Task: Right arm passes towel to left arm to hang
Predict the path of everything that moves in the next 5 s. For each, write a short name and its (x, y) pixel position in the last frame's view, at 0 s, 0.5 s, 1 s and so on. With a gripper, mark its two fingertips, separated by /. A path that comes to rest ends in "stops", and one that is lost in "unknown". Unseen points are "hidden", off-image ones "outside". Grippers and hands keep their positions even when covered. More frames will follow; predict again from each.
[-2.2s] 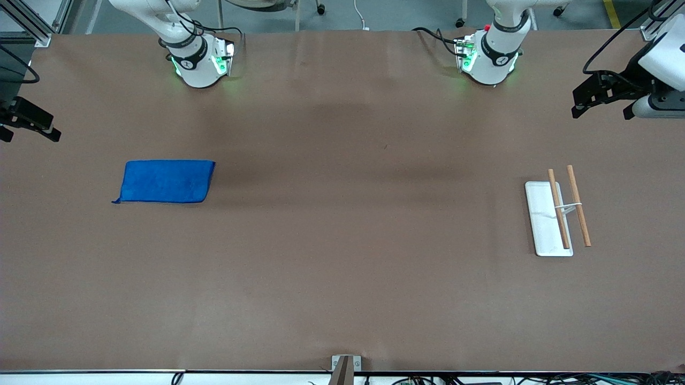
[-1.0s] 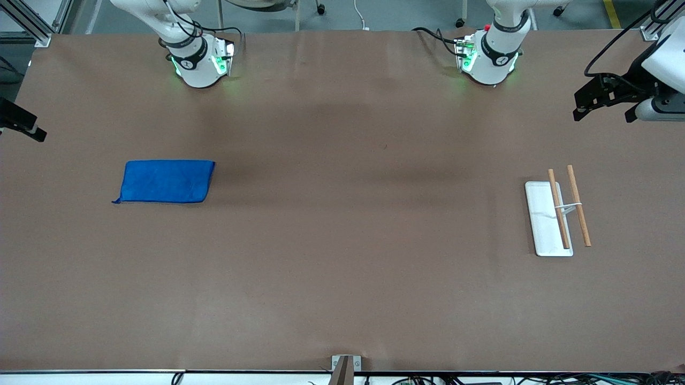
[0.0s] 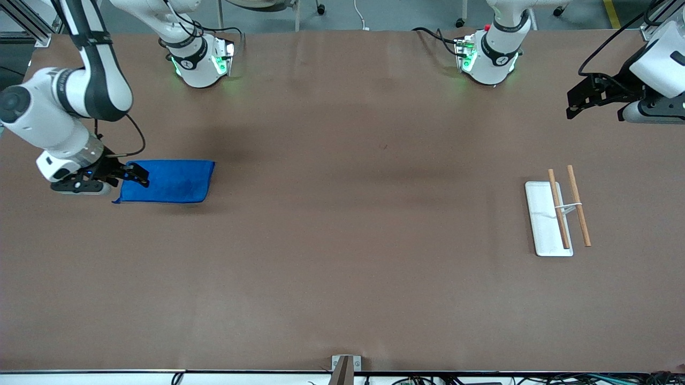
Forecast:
blue towel: (166, 181) (166, 181) (166, 181) (166, 181) (166, 181) (166, 182) (170, 182) (172, 182) (168, 181) (194, 179) (234, 168)
robot's left gripper: (569, 116)/(616, 118) (562, 120)/(608, 123) (560, 123)/(606, 125) (561, 123)/(606, 126) (560, 128)/(606, 130) (562, 126)/(607, 128) (561, 131)/(607, 133) (537, 144)/(575, 150) (499, 167)/(520, 182) (464, 181)/(470, 196) (400, 170)/(397, 185)
robot's right gripper: (116, 184)/(145, 185) (138, 187)/(164, 187) (152, 183)/(176, 183) (157, 182)/(177, 182) (157, 182)/(177, 181) (165, 183)/(169, 183) (167, 181)/(169, 181) (164, 178)/(165, 178) (154, 177)/(155, 177) (185, 175)/(187, 174) (225, 159)/(227, 158)

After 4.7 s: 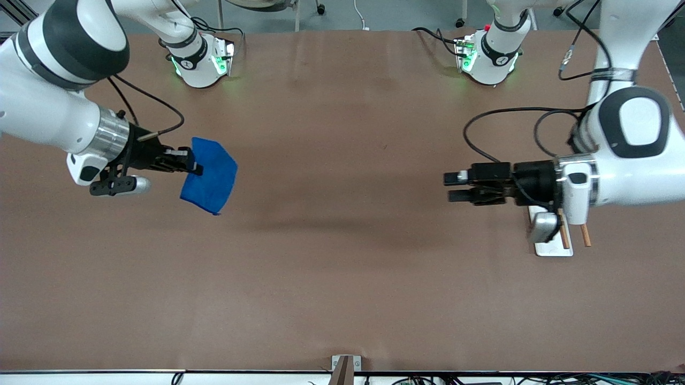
blue towel: (210, 175) (245, 165) (294, 150) (318, 136) (325, 132) (329, 136) (332, 142) (337, 147) (343, 165) (358, 191) (389, 207)
robot's left gripper: (443, 180)/(446, 195) (391, 165)/(385, 180) (366, 156)/(352, 171) (357, 163)/(343, 176) (349, 156)/(335, 169) (341, 147)/(328, 160) (341, 153)/(333, 162) (344, 163)/(343, 164) (359, 167)/(358, 168) (366, 190)/(366, 190) (384, 207)/(384, 207)
robot's right gripper: (200, 171)/(202, 171) (235, 158)/(237, 157) (289, 145)/(290, 145) (317, 127)/(317, 126) (319, 126)/(319, 126) (325, 130)/(326, 129) (325, 132)/(326, 132) (326, 133)/(326, 133) (316, 139)/(325, 132) (264, 164)/(282, 156) (168, 192)/(199, 193)

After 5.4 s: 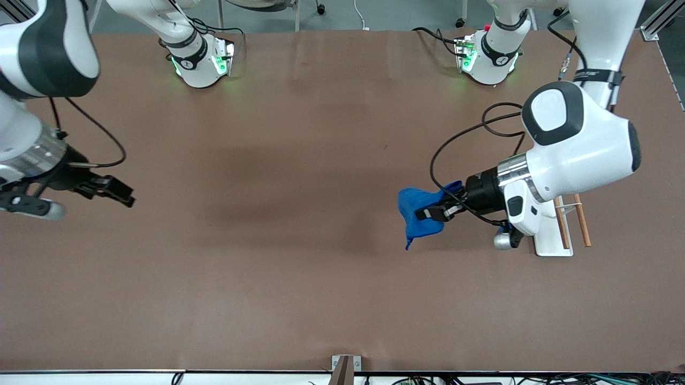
blue towel: (424, 211) (489, 210) (517, 194) (548, 199) (570, 204) (583, 206) (582, 206) (579, 207) (564, 209) stops
robot's left gripper: (416, 215)/(416, 214) (488, 203)/(489, 202) (536, 189)/(537, 188) (576, 192)/(576, 191) (604, 203)/(605, 202) (624, 203)/(625, 202) (620, 209)/(621, 208) (620, 209)/(622, 208) (613, 213)/(624, 209) (626, 221)/(659, 212) (640, 209)/(681, 202)
robot's right gripper: (95, 196)/(131, 203) (26, 170)/(63, 182) (12, 160)/(52, 170) outside/(32, 165) outside/(44, 156) outside/(42, 158) outside/(37, 156) outside/(43, 139) outside/(40, 142) outside/(40, 143) (3, 153)/(47, 156)

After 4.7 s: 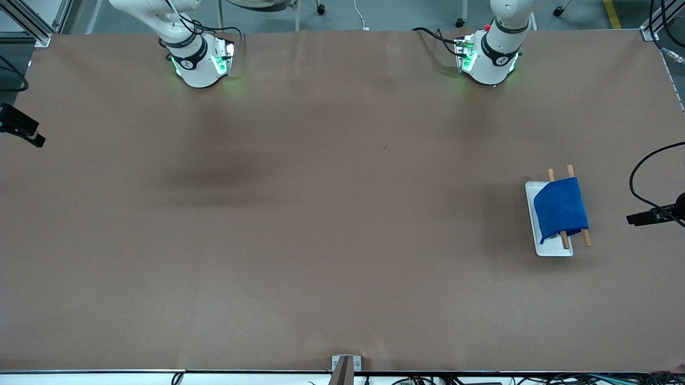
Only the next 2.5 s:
robot's left gripper: (630, 220)/(665, 211) (643, 199)/outside (629, 166)/(678, 163) (597, 130)/(644, 128) (581, 113)/(629, 113) unknown
robot's right gripper: outside/(41, 144) (9, 157)/(53, 159) (13, 158)/(58, 159) (7, 148)/(54, 148) (11, 139)/(58, 140) unknown

